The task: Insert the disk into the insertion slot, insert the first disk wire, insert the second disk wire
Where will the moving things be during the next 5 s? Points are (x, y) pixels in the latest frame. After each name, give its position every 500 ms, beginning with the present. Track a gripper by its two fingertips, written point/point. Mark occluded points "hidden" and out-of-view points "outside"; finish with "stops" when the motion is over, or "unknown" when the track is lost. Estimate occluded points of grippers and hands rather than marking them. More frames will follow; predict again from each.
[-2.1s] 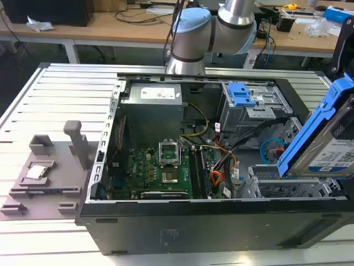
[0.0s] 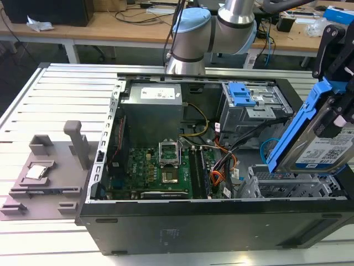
hard disk in blue caddy: (324, 131) (322, 133) (320, 135) (318, 137) (316, 139) (312, 139) (307, 138) (304, 141) (302, 144) (300, 146) (299, 149)
gripper: (313, 116)/(323, 132) (311, 119)/(321, 134) (310, 121)/(320, 136) (308, 124)/(317, 139) (306, 126)/(315, 141) (300, 124)/(308, 139) (297, 124)/(305, 139) (294, 127)/(302, 141) (290, 132)/(298, 146) (289, 135)/(296, 149) (287, 137)/(294, 151)

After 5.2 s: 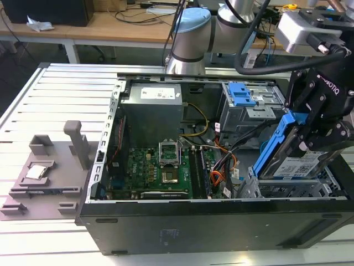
hard disk in blue caddy: (298, 150) (297, 152) (296, 154) (295, 155) (287, 169) (279, 182) stops
gripper: (286, 138)/(293, 152) (284, 141)/(291, 155) (283, 144)/(289, 158) (282, 145)/(289, 159) (282, 145)/(289, 159) (282, 143)/(290, 161) (284, 148)/(287, 156) (285, 152)/(285, 152) (287, 152)/(287, 152) (289, 154)/(290, 154) (287, 157)/(287, 158)

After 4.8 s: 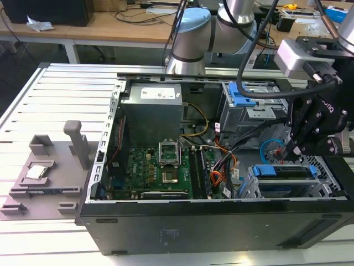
gripper: (288, 156)/(288, 156) (286, 159)/(286, 159) (285, 160)/(285, 161) (285, 161)/(285, 161) (285, 161)/(285, 161) (284, 160)/(285, 162) (282, 154)/(288, 168) (280, 150)/(286, 163) (280, 146)/(285, 159) (282, 147)/(288, 160) (286, 148)/(292, 160)

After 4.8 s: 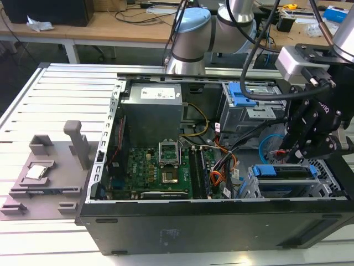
gripper: (285, 147)/(290, 160) (287, 149)/(292, 161) (288, 151)/(293, 164) (290, 156)/(296, 169) (291, 159)/(294, 165) (292, 161)/(293, 164) (296, 160)/(297, 163) (295, 160)/(297, 163) (294, 161)/(296, 164) stops

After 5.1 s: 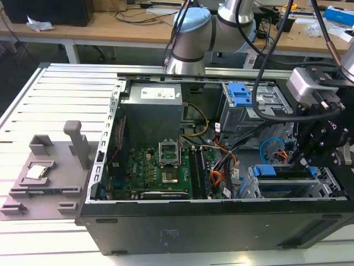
gripper: (293, 163)/(295, 166) (294, 164)/(295, 167) (294, 160)/(298, 167) (300, 151)/(303, 158) (305, 148)/(305, 148) (306, 147)/(306, 147) (306, 147)/(306, 147) (306, 146)/(306, 147) (303, 142)/(309, 152) (301, 138)/(306, 148) (286, 138)/(291, 148)

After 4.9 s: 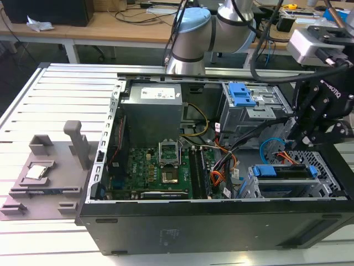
gripper: (289, 138)/(294, 147) (284, 140)/(289, 150) (284, 141)/(289, 150) (286, 144)/(287, 147) (287, 147)/(289, 150) (285, 152)/(286, 155) (284, 156)/(286, 159) (284, 158)/(286, 161) stops

